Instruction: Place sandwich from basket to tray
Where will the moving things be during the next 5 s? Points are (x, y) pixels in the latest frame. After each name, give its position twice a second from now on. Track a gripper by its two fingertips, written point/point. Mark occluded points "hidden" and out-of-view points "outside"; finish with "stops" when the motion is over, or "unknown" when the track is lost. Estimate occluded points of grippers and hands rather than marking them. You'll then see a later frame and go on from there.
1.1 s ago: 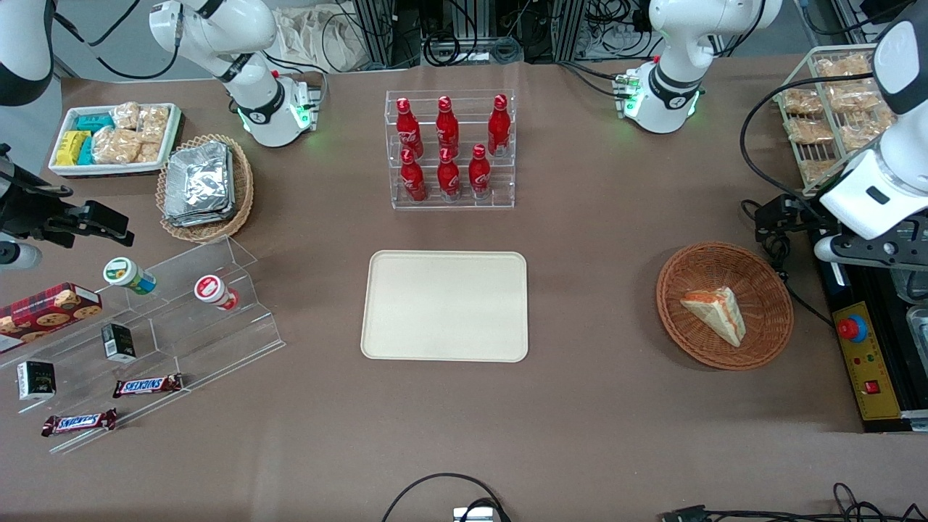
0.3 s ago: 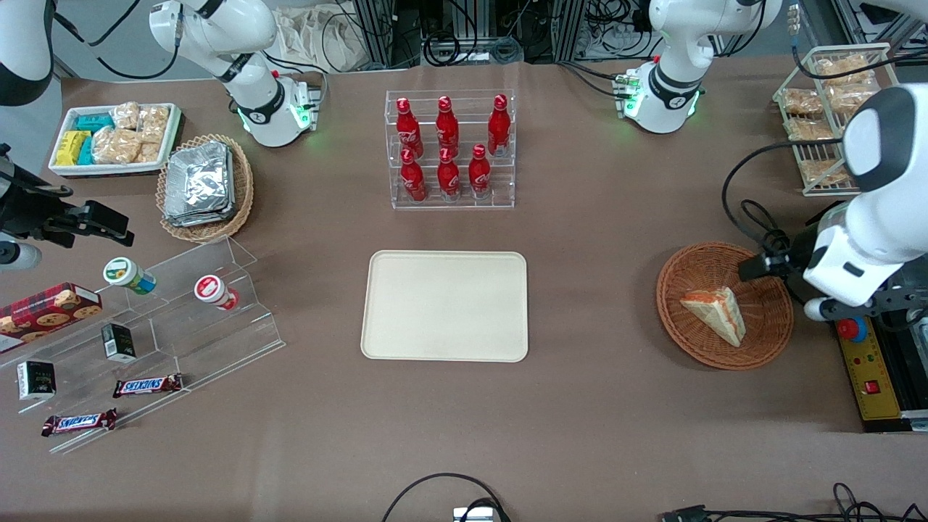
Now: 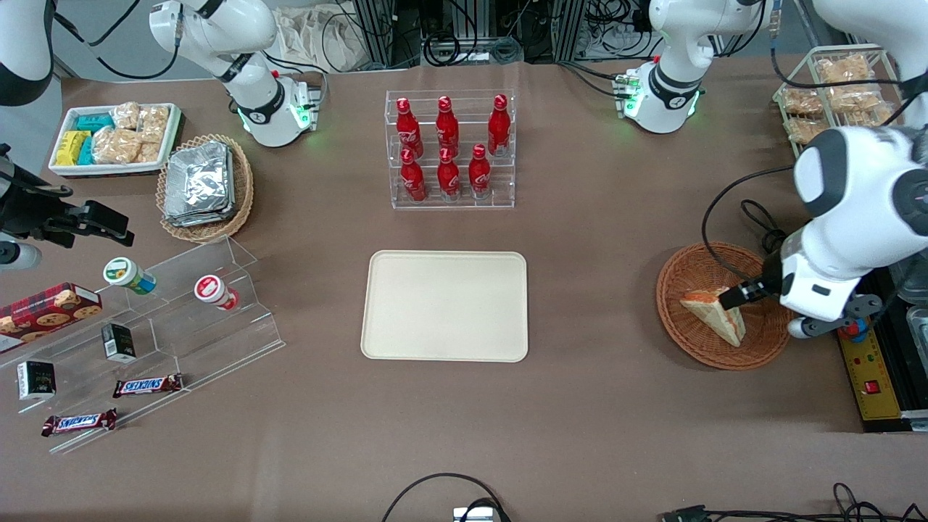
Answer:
triangular sandwich: (716, 313) (716, 313) (716, 313) (716, 316) (704, 318) (670, 307) (582, 301) (507, 315) (496, 316) stops
gripper: (726, 304)/(767, 287) (711, 308)/(742, 285) (711, 318)/(734, 290) (706, 321)/(724, 297) (714, 320)/(723, 309) (689, 299)/(697, 294) (577, 274)/(587, 273) (509, 294)/(518, 295) (496, 302)/(506, 302) (488, 308)/(527, 309) (549, 296)/(597, 291)

